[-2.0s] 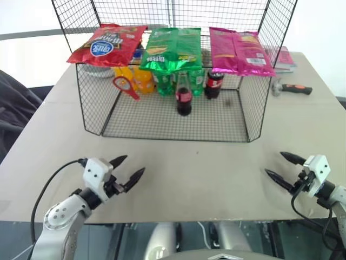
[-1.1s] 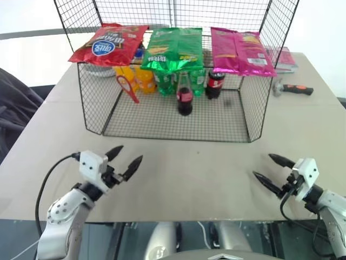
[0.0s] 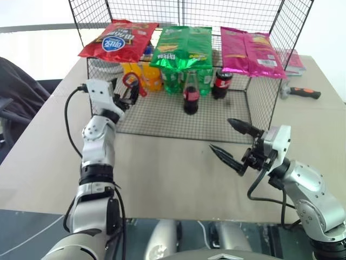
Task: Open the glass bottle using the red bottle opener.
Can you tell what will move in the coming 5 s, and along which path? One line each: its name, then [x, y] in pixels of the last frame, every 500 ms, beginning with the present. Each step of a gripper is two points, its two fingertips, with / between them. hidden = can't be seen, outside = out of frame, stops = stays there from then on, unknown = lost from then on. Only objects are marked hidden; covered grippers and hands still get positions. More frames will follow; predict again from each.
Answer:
red bottle opener: [134, 83] [135, 84] [130, 77] [178, 108] [197, 132] [200, 134] [222, 125] [236, 110] [232, 109] [232, 108] [240, 104]
glass cola bottle: [191, 93] [190, 93] [190, 93] [191, 93] [191, 93] [188, 93] [190, 92] [193, 92] [193, 92] [192, 93] [198, 115]
left gripper: [116, 78]/[137, 80] [133, 82]/[138, 81] [129, 72]/[131, 71] [178, 105]/[181, 104] [200, 128]/[202, 131] [204, 132]/[207, 134] [193, 114]/[203, 126] [181, 87]/[200, 100] [185, 83]/[202, 91] [185, 84]/[202, 92] [195, 106]/[209, 119]
right gripper: [227, 119]/[209, 144] [227, 119]/[210, 144] [227, 120]/[210, 144] [216, 125]/[201, 144] [191, 146]/[181, 160] [191, 155]/[190, 157] [215, 137]/[213, 139] [230, 117]/[226, 120] [226, 116]/[222, 119] [227, 115]/[223, 117] [234, 111]/[230, 113]

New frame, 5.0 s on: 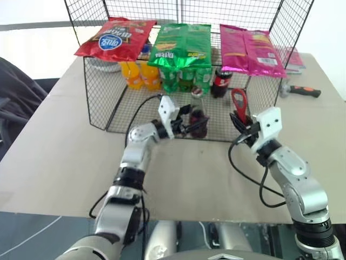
red bottle opener: [240, 104] [243, 97] [243, 97] [242, 98] [242, 98] [242, 99] [241, 99] [239, 100] [227, 108] [212, 118] [210, 117]
glass cola bottle: [198, 115] [199, 132] [199, 134] [199, 137] stops
red metal bottle cap: [197, 91] [199, 109] [200, 113] [202, 116] stops
left gripper: [195, 106]/[209, 119] [197, 120]/[210, 136] [198, 121]/[211, 139] [199, 119]/[213, 141] [199, 113]/[214, 139] [199, 113]/[213, 139] [198, 115]/[212, 138] [199, 118]/[209, 132] [199, 119]/[207, 128] [199, 118]/[207, 127] [198, 116]/[206, 125]
right gripper: [234, 111]/[230, 113] [237, 104]/[232, 106] [237, 104]/[232, 106] [236, 104]/[232, 106] [236, 105]/[232, 106] [236, 105]/[232, 107] [236, 105]/[231, 107] [233, 105]/[229, 108] [226, 108]/[222, 111] [216, 110]/[213, 114] [215, 108]/[212, 112]

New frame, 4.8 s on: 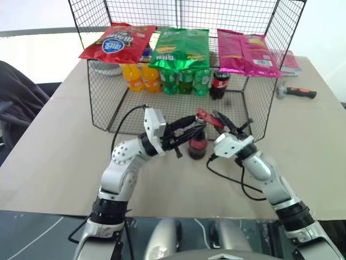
red bottle opener: [210, 118] [212, 114] [208, 116] [211, 114] [216, 110] [220, 107] [223, 107] [233, 111] [242, 127] [247, 146] [250, 158]
red metal bottle cap: [201, 116] [203, 115] [202, 116] [198, 118] [195, 120] [192, 121] [195, 161] stops
left gripper: [198, 117]/[206, 125] [198, 115]/[206, 124] [200, 116]/[210, 126] [200, 116]/[211, 126] [200, 116]/[210, 125] [200, 115]/[210, 125] [198, 117]/[207, 131] [191, 125]/[199, 138] [176, 137]/[184, 149] [157, 152]/[166, 164] [141, 163]/[150, 174]
right gripper: [214, 111]/[211, 115] [217, 104]/[214, 107] [214, 99]/[212, 103] [213, 103]/[211, 107] [214, 109]/[210, 112] [215, 113]/[211, 117] [217, 113]/[213, 115] [226, 118]/[222, 121] [241, 129]/[233, 136] [257, 141]/[244, 156] [278, 152]/[262, 172]

